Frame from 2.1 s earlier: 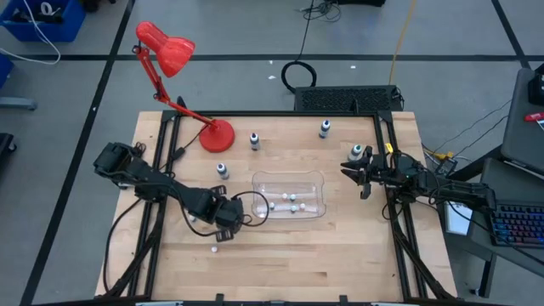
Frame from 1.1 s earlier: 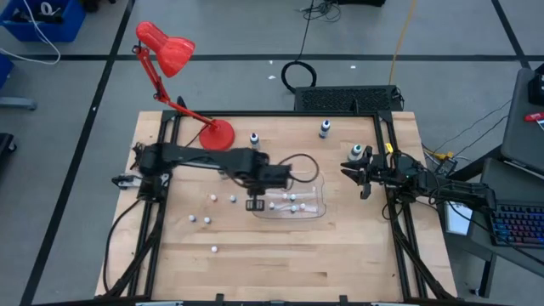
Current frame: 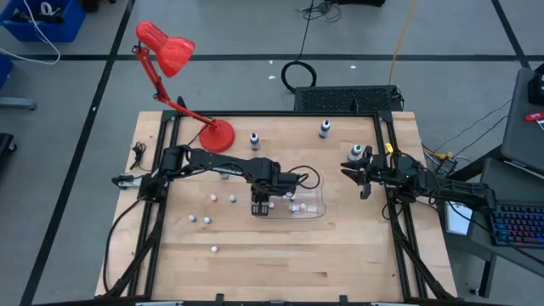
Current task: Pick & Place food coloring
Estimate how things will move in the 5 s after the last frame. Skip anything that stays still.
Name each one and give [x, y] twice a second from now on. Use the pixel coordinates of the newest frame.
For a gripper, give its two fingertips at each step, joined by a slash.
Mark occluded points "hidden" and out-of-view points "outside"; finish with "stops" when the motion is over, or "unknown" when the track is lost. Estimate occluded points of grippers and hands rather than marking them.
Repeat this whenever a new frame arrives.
robot's left gripper: [259, 194]/[259, 196] [260, 197]/[260, 200] [260, 197]/[260, 202] [265, 191]/[266, 197] [244, 228]/[243, 234] [217, 237]/[219, 247] [211, 240]/[214, 253] [212, 242]/[215, 253] [212, 243]/[214, 253] [213, 245]/[214, 252] [216, 244]/[216, 247]

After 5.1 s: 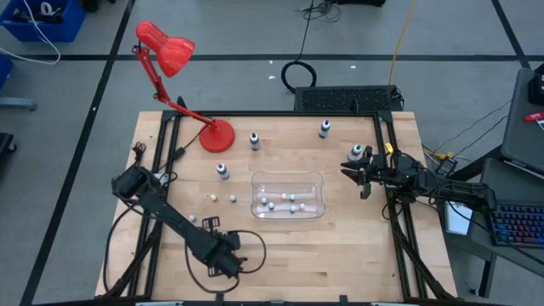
robot's left gripper: [217, 243]/[218, 246] [250, 215]/[249, 219] [268, 179]/[268, 182] [277, 187]/[277, 190] [274, 189]/[273, 192] [270, 191]/[270, 193] [271, 191]/[270, 197] [271, 182]/[271, 197] [249, 189]/[249, 202] [230, 192]/[234, 204] [231, 194]/[235, 206]

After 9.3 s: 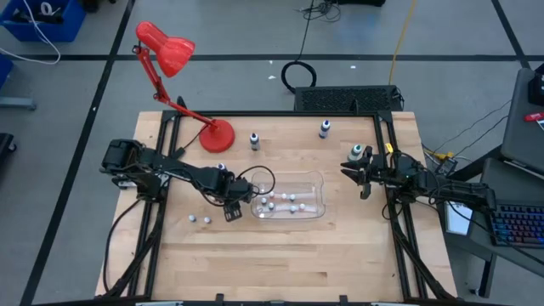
robot's left gripper: [231, 192]/[235, 204] [232, 195]/[234, 202] [233, 197]/[234, 200] [234, 198]/[235, 201] [240, 188]/[241, 192] [262, 188]/[263, 192] [277, 196]/[277, 200] [285, 204]/[285, 207] [284, 203]/[284, 207] [280, 205]/[280, 208] [282, 202]/[281, 211]

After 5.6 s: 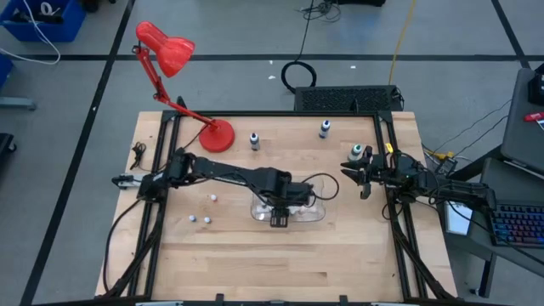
robot's left gripper: [284, 199]/[283, 210] [252, 199]/[253, 211] [217, 198]/[222, 206] [206, 192]/[215, 197] [210, 191]/[218, 196] [212, 196]/[220, 201] [212, 196]/[220, 201] [212, 196]/[219, 201] [215, 196]/[217, 198] [226, 190]/[228, 192] [261, 177]/[262, 180]

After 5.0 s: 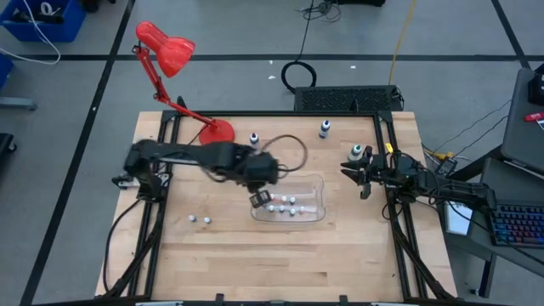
robot's left gripper: [261, 177]/[262, 180] [274, 184]/[274, 187] [277, 189]/[278, 192] [279, 191]/[279, 193] [278, 189]/[281, 196] [274, 179]/[277, 189] [237, 196]/[240, 207] [208, 208]/[217, 214] [206, 213]/[215, 217] [205, 217]/[213, 222] [203, 220]/[212, 224]

